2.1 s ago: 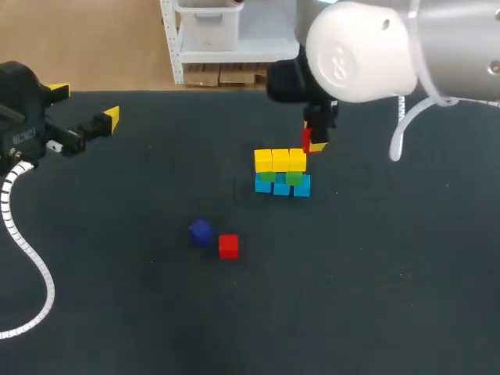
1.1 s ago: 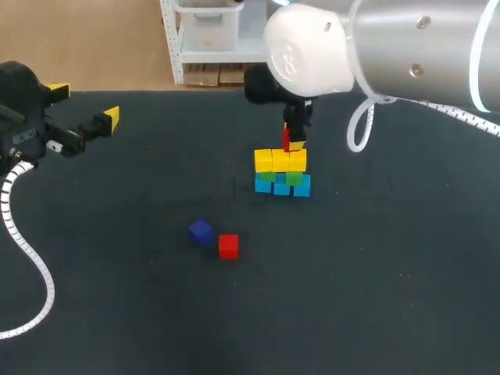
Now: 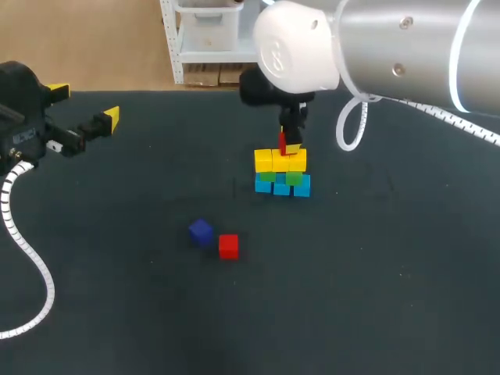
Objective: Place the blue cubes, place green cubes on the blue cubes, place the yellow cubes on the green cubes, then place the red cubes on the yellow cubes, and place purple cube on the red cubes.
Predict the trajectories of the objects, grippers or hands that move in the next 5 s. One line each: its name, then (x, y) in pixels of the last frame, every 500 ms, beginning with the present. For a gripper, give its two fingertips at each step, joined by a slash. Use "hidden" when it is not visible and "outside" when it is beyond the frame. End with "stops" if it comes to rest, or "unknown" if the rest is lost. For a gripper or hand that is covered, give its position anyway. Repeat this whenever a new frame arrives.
robot's right gripper: (291, 151)/(288, 141) (291, 152)/(288, 142) (291, 153)/(288, 142) (292, 156)/(289, 145) (293, 162)/(287, 139) (309, 138)/(307, 106) (353, 94)/(366, 66) (393, 66)/(420, 44) (426, 58)/(458, 42) (453, 60)/(489, 54) (457, 64)/(493, 58)

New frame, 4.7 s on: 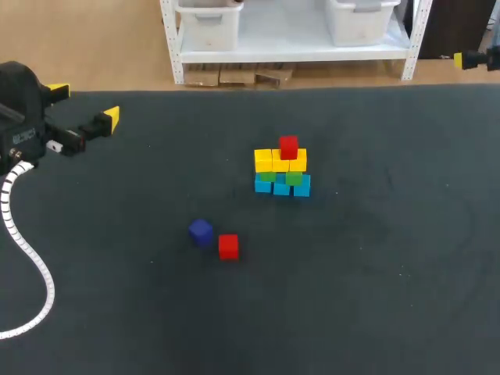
red cube: (228, 247) (228, 247) (228, 247) (228, 247) (228, 247) (228, 247) (228, 247) (228, 247) (228, 247) (229, 247) (231, 223)
robot's left gripper: (67, 91)/(113, 113) (67, 91)/(113, 113) (67, 91)/(113, 113) (107, 84)/(149, 124) (165, 123)/(187, 178) (204, 191)/(209, 242) (234, 214)/(234, 256) (238, 218)/(237, 257) (230, 228)/(230, 270) (230, 232)/(229, 264) (233, 219)/(232, 233)

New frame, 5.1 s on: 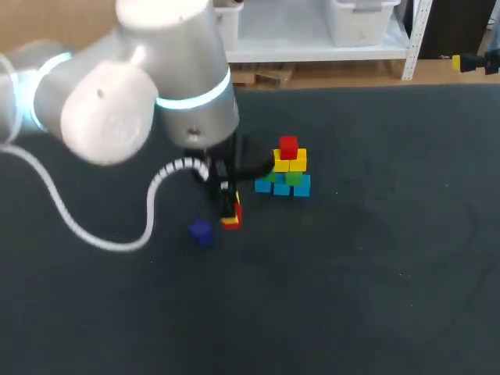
red cube: (232, 216) (238, 163) (255, 156) (266, 143) (270, 144) (271, 146) stops
robot's left gripper: (234, 207)/(232, 220) (240, 152)/(238, 164) (259, 146)/(257, 157) (267, 132)/(267, 143) (272, 134)/(271, 145) (273, 136)/(273, 147) (272, 140)/(272, 151) (272, 138)/(273, 149) (272, 133)/(273, 154) (266, 126)/(268, 159) (268, 137)/(269, 151)

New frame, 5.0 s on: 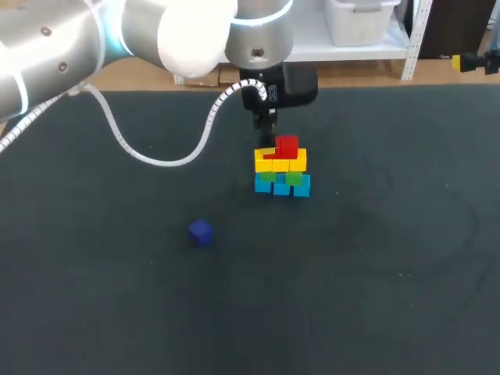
purple cube: (201, 232) (201, 232) (201, 232) (201, 232) (201, 232) (201, 232) (201, 232) (207, 218) (207, 173) (224, 136) (261, 134)
robot's left gripper: (268, 137)/(269, 151) (272, 134)/(273, 155) (252, 122)/(258, 157) (215, 138)/(234, 173) (190, 189)/(212, 223) (182, 211)/(207, 242) (190, 219)/(205, 238) (201, 215)/(207, 227) (196, 154)/(199, 166) (227, 117)/(225, 130) (266, 117)/(265, 129)

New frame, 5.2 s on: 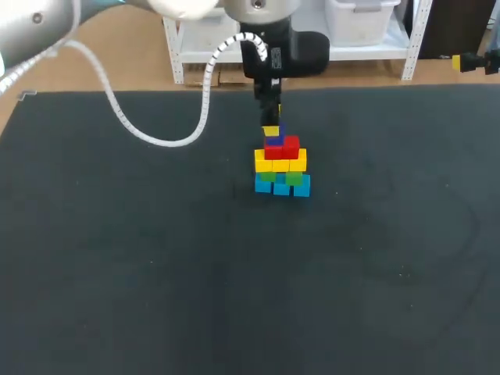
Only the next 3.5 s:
robot's left gripper: (273, 120)/(272, 132) (276, 122)/(275, 133) (282, 121)/(281, 132) (279, 122)/(279, 132) (279, 122)/(279, 131) (279, 123)/(280, 132) (279, 117)/(280, 137) (277, 78)/(282, 108)

